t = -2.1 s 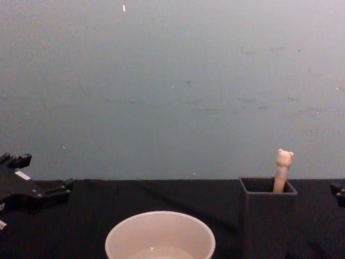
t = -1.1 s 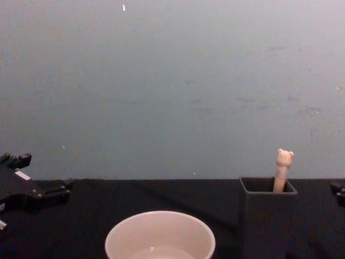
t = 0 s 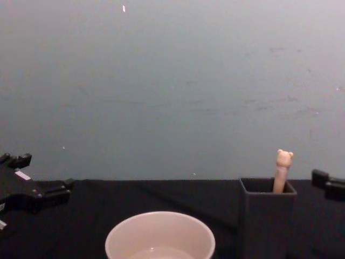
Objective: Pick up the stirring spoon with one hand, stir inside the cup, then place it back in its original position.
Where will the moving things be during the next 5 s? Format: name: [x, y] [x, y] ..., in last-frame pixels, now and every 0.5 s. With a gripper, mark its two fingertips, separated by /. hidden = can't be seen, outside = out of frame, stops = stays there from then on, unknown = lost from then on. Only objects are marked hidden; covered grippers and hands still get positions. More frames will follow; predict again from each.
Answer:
spoon with bear-shaped handle: [275, 209] [275, 209] [275, 209] [275, 209] [275, 209] [275, 209] [276, 209] [276, 209] [277, 206] [277, 190] [275, 157]
robot's right gripper: [318, 177]/outside [283, 172]/[315, 154] [273, 167]/[303, 155] [269, 170]/[298, 159] [269, 170]/[299, 159] [269, 170]/[299, 159] [273, 168]/[293, 161] [282, 166]/[288, 163] [282, 166]/[288, 163] [283, 154]/[290, 152] [288, 115]/[295, 114]

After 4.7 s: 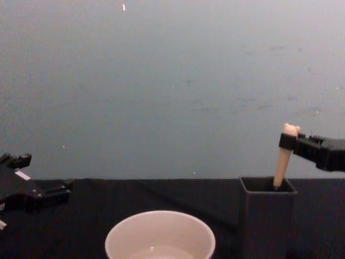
spoon with bear-shaped handle: [277, 183] [273, 139] [254, 111] [217, 124] [189, 155] [180, 191] [163, 216] [159, 213] [164, 203] [173, 209] [166, 222]
robot's right gripper: [286, 139]/[292, 138] [287, 94]/[293, 94] [267, 66]/[274, 67] [228, 78]/[235, 77] [190, 109]/[196, 107] [181, 144]/[187, 139] [161, 172]/[167, 166] [143, 174]/[150, 168] [157, 159]/[164, 154] [178, 163]/[184, 158] [158, 176]/[165, 169]

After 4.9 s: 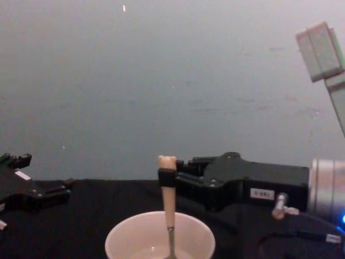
spoon with bear-shaped handle: [170, 223] [147, 219] [157, 206] [172, 214] [161, 228] [143, 229] [150, 223] [170, 220] [170, 223] [146, 228] [150, 213]
robot's right gripper: [164, 175]/[170, 169] [136, 173]/[143, 168] [150, 161]/[157, 156] [172, 163]/[179, 158] [156, 185]/[163, 179] [128, 181]/[135, 176] [143, 169]/[150, 165] [169, 165]/[176, 160] [168, 180]/[175, 174] [135, 179]/[142, 173] [144, 167]/[151, 162]

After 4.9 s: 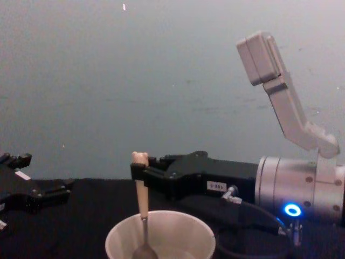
spoon with bear-shaped handle: [144, 214] [172, 207] [167, 213] [175, 196] [188, 173] [202, 144] [232, 119] [271, 116] [285, 132] [284, 158] [279, 179]
robot's right gripper: [137, 170]/[145, 165] [167, 164]/[174, 160] [166, 167]/[173, 164] [178, 150]/[186, 149] [195, 129]/[202, 129] [213, 101]/[220, 102] [248, 75]/[255, 77] [290, 66]/[297, 69] [306, 82]/[314, 84] [298, 114]/[305, 115] [289, 141]/[296, 142]

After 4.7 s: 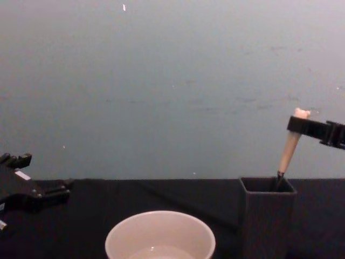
spoon with bear-shaped handle: [281, 169] [277, 185] [274, 199] [274, 204] [275, 210] [274, 210] stops
robot's right gripper: [294, 125]/[302, 126] [287, 147]/[294, 148] [284, 155]/[291, 156] [285, 157]/[292, 157] [281, 155]/[293, 156] [272, 154]/[300, 157] [272, 141]/[306, 143] [312, 117]/outside [316, 183]/outside [316, 180]/outside [316, 178]/outside

